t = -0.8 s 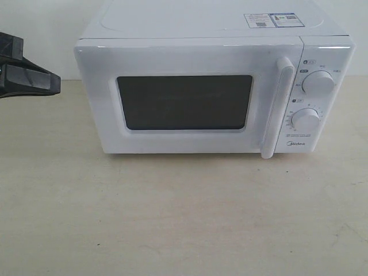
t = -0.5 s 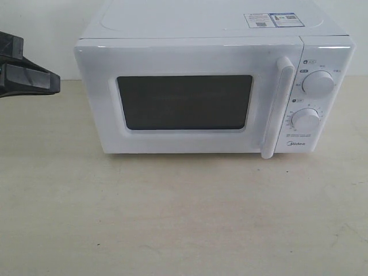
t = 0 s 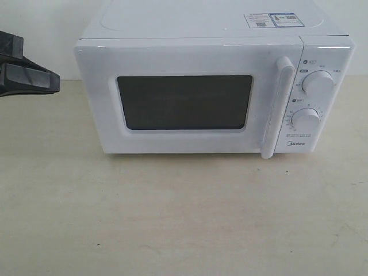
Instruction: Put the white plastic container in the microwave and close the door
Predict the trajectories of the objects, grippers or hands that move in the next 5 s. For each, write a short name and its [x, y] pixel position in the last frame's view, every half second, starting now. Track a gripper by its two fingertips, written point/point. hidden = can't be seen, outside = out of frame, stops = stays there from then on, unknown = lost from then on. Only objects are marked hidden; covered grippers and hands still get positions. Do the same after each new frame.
robot's left gripper: [59, 82]/[61, 82] [59, 82]/[61, 82] [42, 77]/[44, 77] outside outside outside outside outside stops

